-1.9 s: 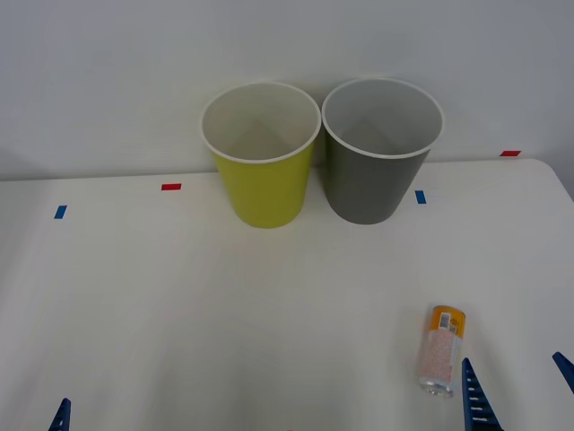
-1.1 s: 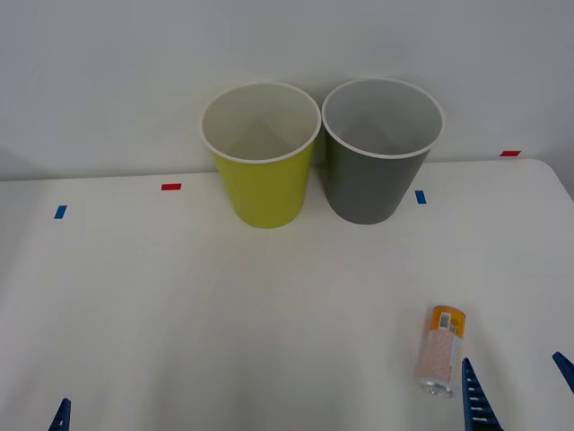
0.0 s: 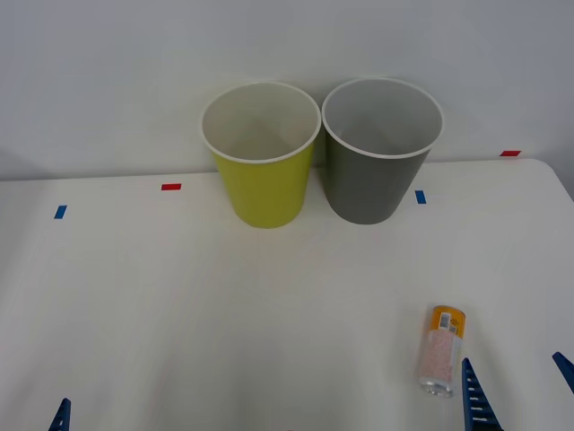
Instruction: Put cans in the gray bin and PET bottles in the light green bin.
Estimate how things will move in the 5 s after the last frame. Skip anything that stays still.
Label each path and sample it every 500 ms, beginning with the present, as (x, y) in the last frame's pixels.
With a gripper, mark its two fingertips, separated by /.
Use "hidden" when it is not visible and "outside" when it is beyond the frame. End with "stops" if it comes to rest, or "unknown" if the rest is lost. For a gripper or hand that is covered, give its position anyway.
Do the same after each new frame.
robot's right gripper: (470, 365)/(554, 359) (470, 365)/(554, 359) (468, 368)/(551, 363) (454, 362)/(533, 358) (448, 346)/(519, 344) (446, 320)/(510, 329) (449, 311)/(511, 327) (450, 317)/(511, 344) (442, 311)/(501, 335) (431, 319)/(488, 343) (422, 319)/(477, 342)

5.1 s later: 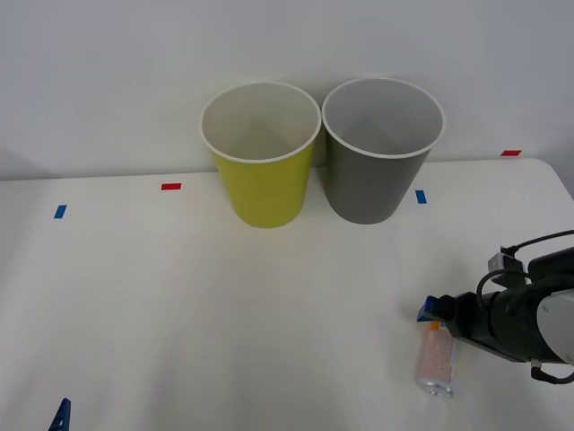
orange and pink can: (442, 351) (442, 351) (441, 351) (437, 350) (439, 341) (442, 326) (447, 297) (450, 262) (449, 204) (448, 147) (439, 99)
robot's right gripper: (421, 318)/(476, 341) (415, 321)/(470, 341) (419, 323)/(459, 338) (429, 329)/(431, 330) (428, 319)/(430, 320) (429, 301)/(431, 301) (442, 282)/(444, 281) (435, 230)/(437, 229) (439, 170)/(441, 169) (437, 108)/(440, 107) (433, 53)/(435, 53)

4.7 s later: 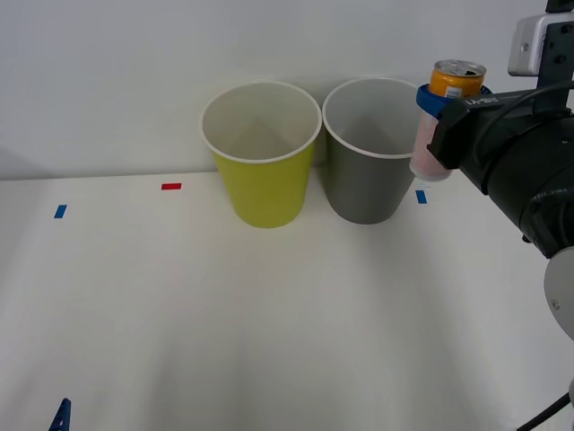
orange and pink can: (446, 120) (434, 80) (412, 54) (405, 49) (404, 50) (381, 110) hidden hidden hidden hidden hidden
robot's right gripper: (435, 82)/(437, 81) (428, 37)/(430, 37) (404, 18)/(406, 18) (397, 19)/(399, 18) (394, 20)/(396, 19) (375, 26)/(404, 20) (355, 32)/(415, 19) (361, 31)/(421, 17) (390, 41)/(457, 31) (418, 103)/(490, 96) (420, 149)/(490, 143)

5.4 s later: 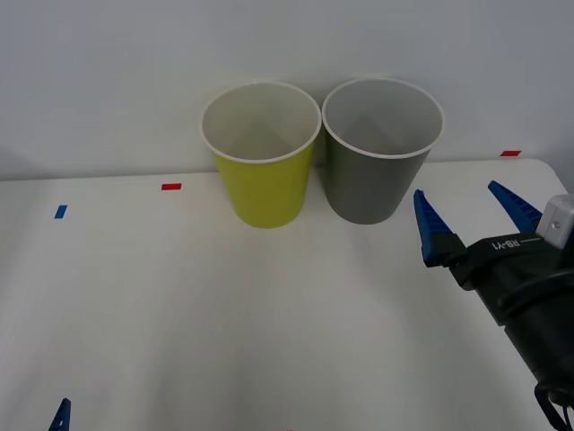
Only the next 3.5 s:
robot's right gripper: (420, 194)/(489, 186) (441, 251)/(511, 240) (464, 289)/(538, 282) (476, 329)/(555, 322) (484, 371)/(565, 359) stops

